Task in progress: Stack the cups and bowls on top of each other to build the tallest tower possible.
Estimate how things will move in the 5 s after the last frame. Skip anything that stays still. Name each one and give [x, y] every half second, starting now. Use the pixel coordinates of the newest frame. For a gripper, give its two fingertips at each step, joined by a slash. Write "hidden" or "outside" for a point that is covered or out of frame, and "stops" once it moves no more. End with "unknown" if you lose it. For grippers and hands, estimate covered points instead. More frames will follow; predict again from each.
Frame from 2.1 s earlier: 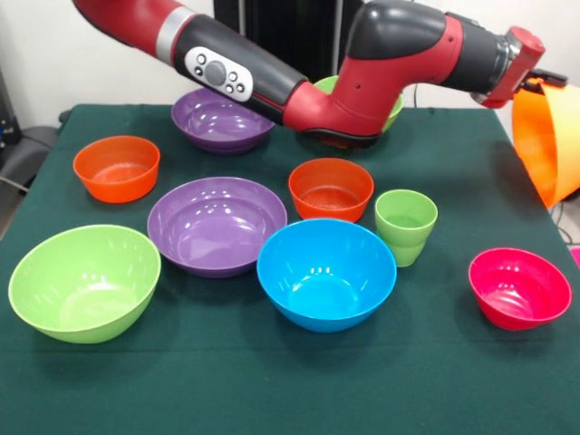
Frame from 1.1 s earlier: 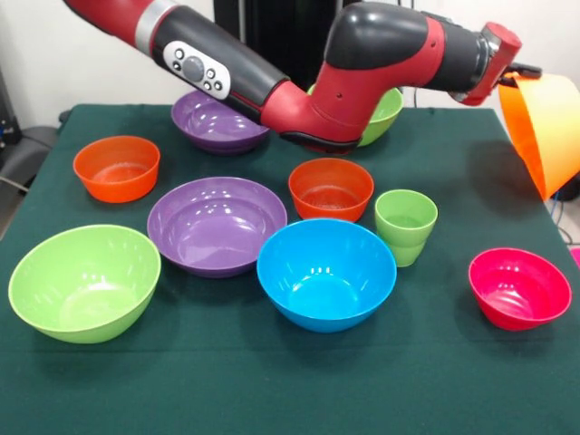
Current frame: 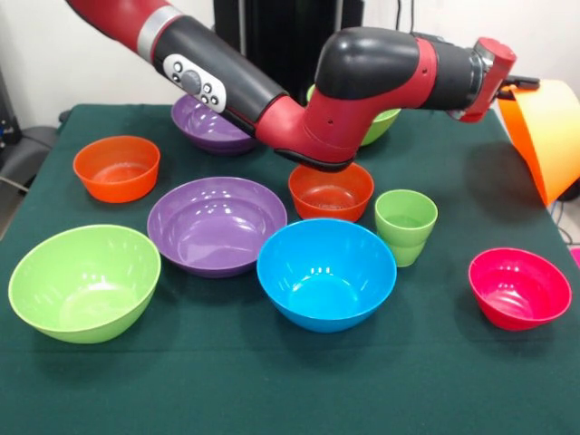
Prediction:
large orange bowl: [547, 140] [547, 140] [546, 139] [545, 139] [544, 138] [531, 143] [512, 155] [505, 163] [500, 172] [489, 187] [483, 191]
shallow purple bowl: [217, 227] [217, 227] [217, 227] [217, 227] [217, 227] [217, 227] [219, 224] [226, 219] [231, 216] stops
blue bowl: [326, 275] [326, 275] [326, 275] [326, 275] [326, 275] [326, 275] [331, 279] [342, 290] [349, 298] stops
gripper: [539, 89]/[539, 89] [538, 89]/[538, 89] [536, 89]/[536, 89] [534, 89]/[534, 89] [531, 87]/[531, 87] [525, 84]/[510, 107] [486, 115]/[470, 140] [482, 134]/[471, 161] [474, 142]/[462, 170] [457, 154]/[444, 183] [450, 157]/[436, 185]

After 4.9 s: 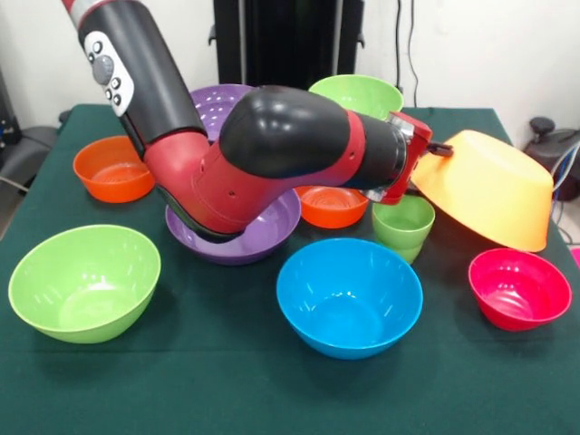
large orange bowl: [484, 190] [480, 192] [474, 194] [458, 197] [447, 200] stops
green cup: [402, 230] [399, 231] [395, 234] [393, 238] stops
pink bowl: [519, 288] [519, 291] [519, 293] [519, 297] stops
gripper: [452, 156]/[437, 185] [447, 157]/[432, 186] [438, 160]/[422, 188] [418, 165]/[401, 192] [380, 190]/[360, 215] [321, 223]/[297, 245] [262, 212]/[232, 228] [280, 183]/[248, 193] [346, 162]/[318, 170] [365, 162]/[339, 170] [372, 144]/[344, 149]

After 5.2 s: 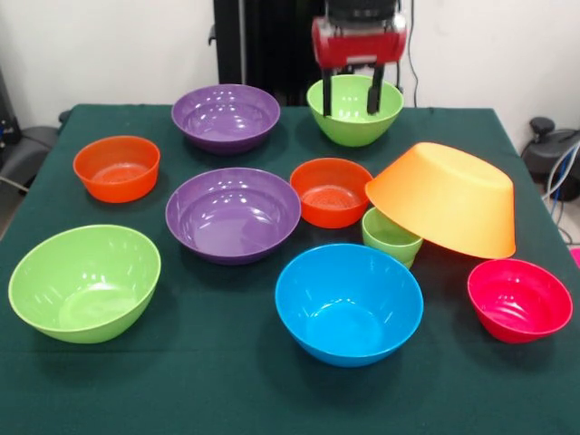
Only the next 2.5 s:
large orange bowl: [444, 200] [444, 200] [444, 200] [444, 200] [444, 202] [445, 217]
pink bowl: [519, 300] [519, 300] [519, 300] [519, 300] [520, 301] [529, 313]
gripper: [372, 125]/[342, 128] [383, 72]/[347, 73] [438, 76]/[400, 79] [464, 114]/[428, 119] [430, 150]/[397, 153] [433, 169]/[399, 172]

